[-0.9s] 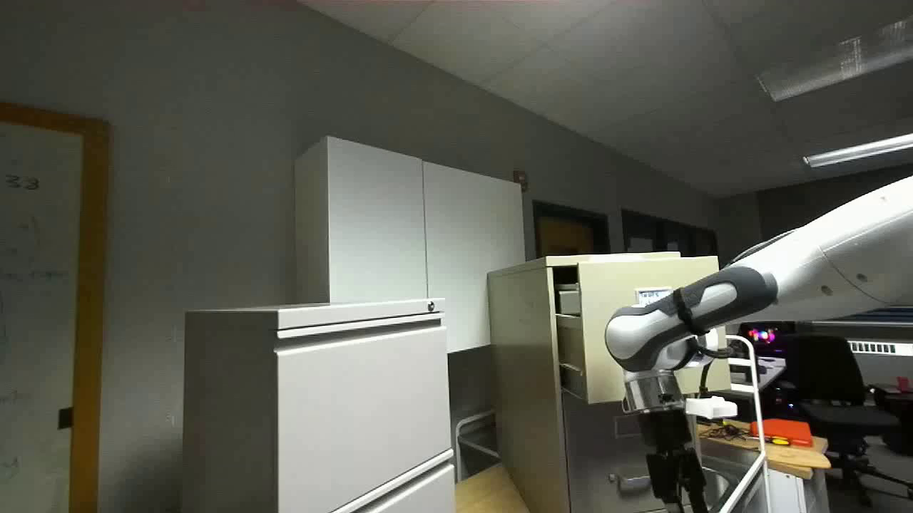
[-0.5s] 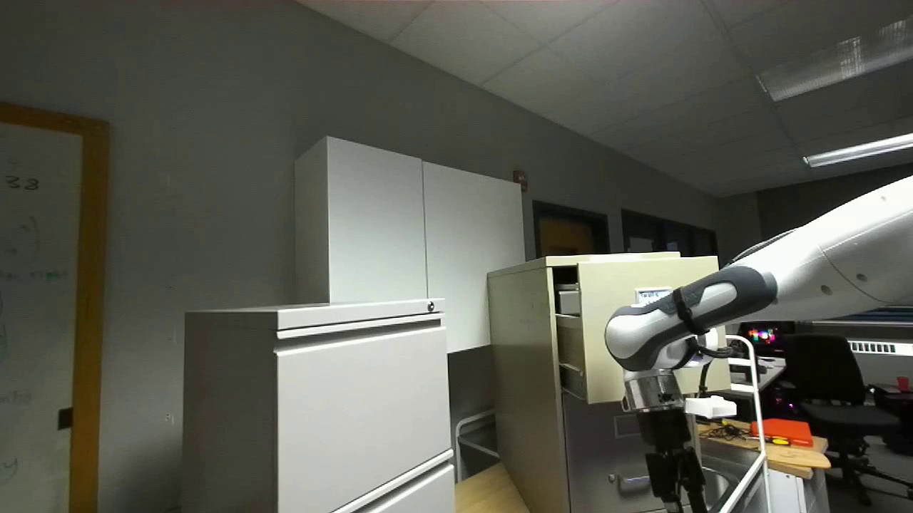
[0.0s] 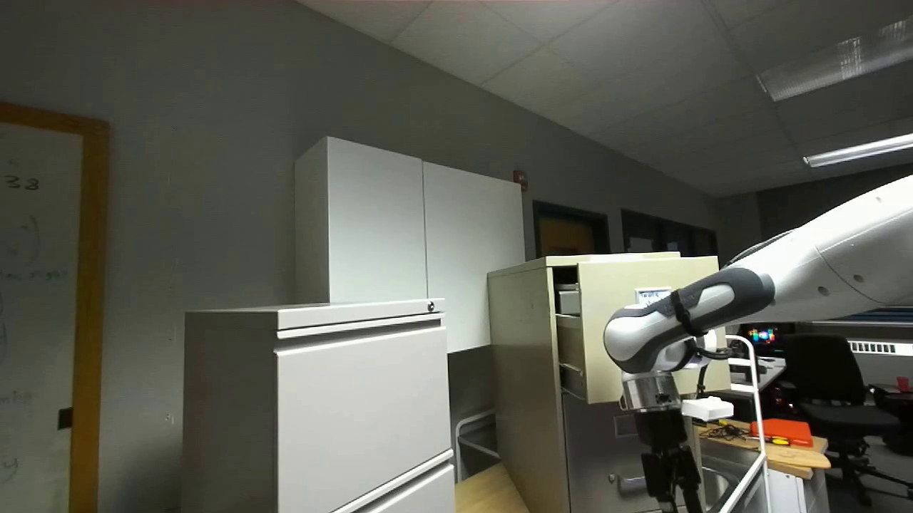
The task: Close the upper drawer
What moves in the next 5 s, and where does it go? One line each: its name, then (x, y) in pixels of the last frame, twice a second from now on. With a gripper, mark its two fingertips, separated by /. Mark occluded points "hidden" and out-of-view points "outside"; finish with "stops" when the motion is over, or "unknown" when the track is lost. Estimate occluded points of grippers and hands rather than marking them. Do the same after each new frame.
beige filing cabinet drawer: (643, 328) (643, 328) (643, 328) (643, 328) (643, 328) (643, 328) (640, 327) (634, 326) (627, 325) stops
gripper: outside (655, 491)/(640, 500) (623, 434)/(620, 435) (632, 394)/(631, 394) (620, 352)/(620, 352) (606, 338)/(606, 338) (600, 340)/(599, 340) (591, 338)/(590, 338) (580, 337)/(580, 336) (575, 336)/(575, 336) (570, 343)/(569, 343)

